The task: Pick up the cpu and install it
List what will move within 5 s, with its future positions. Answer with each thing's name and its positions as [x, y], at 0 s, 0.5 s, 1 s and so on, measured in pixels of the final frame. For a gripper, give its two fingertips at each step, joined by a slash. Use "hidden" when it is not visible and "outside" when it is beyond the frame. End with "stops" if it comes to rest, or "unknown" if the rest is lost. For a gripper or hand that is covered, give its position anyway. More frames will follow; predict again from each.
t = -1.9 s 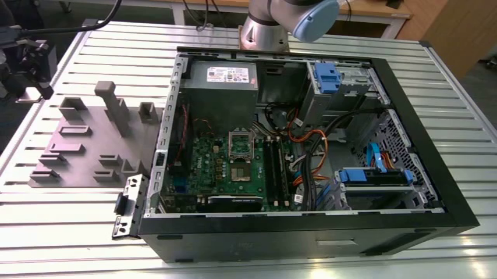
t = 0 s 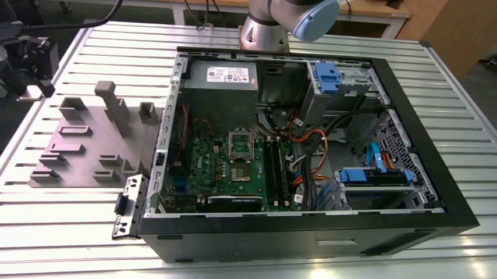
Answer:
square silver CPU: [31, 93] [30, 92] [29, 90] [28, 89] [26, 88] [25, 87] [23, 85] [21, 83] [19, 81] [17, 79] [15, 76]
gripper: [53, 100]/[29, 99] [52, 99]/[27, 98] [50, 97]/[26, 96] [49, 96]/[24, 95] [48, 95]/[23, 94] [47, 94]/[22, 93] [45, 93]/[20, 92] [43, 91]/[18, 90] [41, 88]/[15, 87] [39, 86]/[13, 85] [38, 84]/[11, 83]

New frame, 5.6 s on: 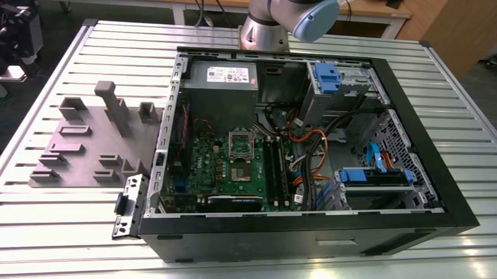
square silver CPU: [13, 74] [12, 72] [12, 71] [13, 71] [17, 71] [21, 71] [25, 71] [28, 72] [30, 72] stops
gripper: [36, 81]/[9, 81] [35, 80]/[8, 79] [34, 79]/[7, 78] [37, 79]/[10, 78] [41, 79]/[14, 78] [45, 79]/[18, 78] [49, 79]/[22, 78] [53, 79]/[27, 78] stops

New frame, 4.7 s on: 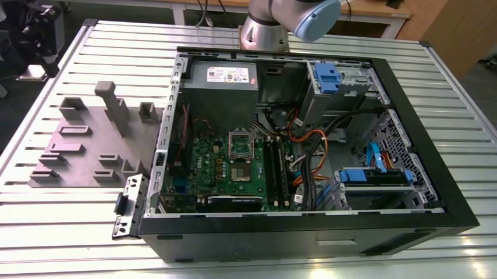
square silver CPU: [33, 73] [34, 73] [34, 73] [35, 73] [36, 73] [37, 73] [38, 73] [39, 73] [40, 73] [42, 73] [45, 74]
gripper: [56, 80]/[29, 79] [56, 81]/[29, 80] [57, 81]/[30, 80] [58, 81]/[31, 80] [59, 81]/[32, 80] [60, 81]/[33, 80] [61, 81]/[34, 80] [61, 81]/[35, 80] [63, 81]/[36, 80] [67, 81]/[40, 80] [67, 81]/[40, 80]

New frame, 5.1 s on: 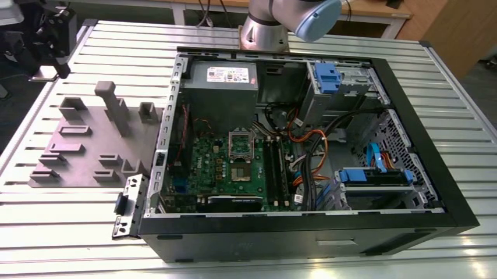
square silver CPU: [45, 74] [48, 74] [50, 74] [56, 74] [61, 74] [66, 74] [69, 74] [73, 75] [75, 75] [78, 75] [80, 75]
gripper: [67, 81]/[40, 80] [69, 81]/[42, 80] [72, 81]/[46, 80] [77, 82]/[51, 81] [81, 82]/[55, 81] [86, 82]/[59, 81] [89, 82]/[63, 81] [92, 82]/[66, 81] [95, 82]/[69, 81] [98, 82]/[72, 81] [100, 82]/[74, 81]

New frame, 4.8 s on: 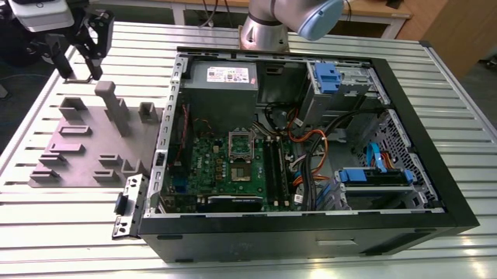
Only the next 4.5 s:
square silver CPU: [79, 75] [82, 75] [85, 75] [88, 75] [91, 75] [94, 75] [97, 75] [101, 75] [105, 75] [109, 75]
gripper: [99, 82]/[73, 81] [102, 82]/[76, 81] [104, 82]/[78, 81] [106, 82]/[80, 81] [110, 82]/[84, 81] [113, 82]/[87, 81] [116, 82]/[90, 81] [119, 82]/[93, 81] [123, 82]/[97, 81] [126, 82]/[101, 81]

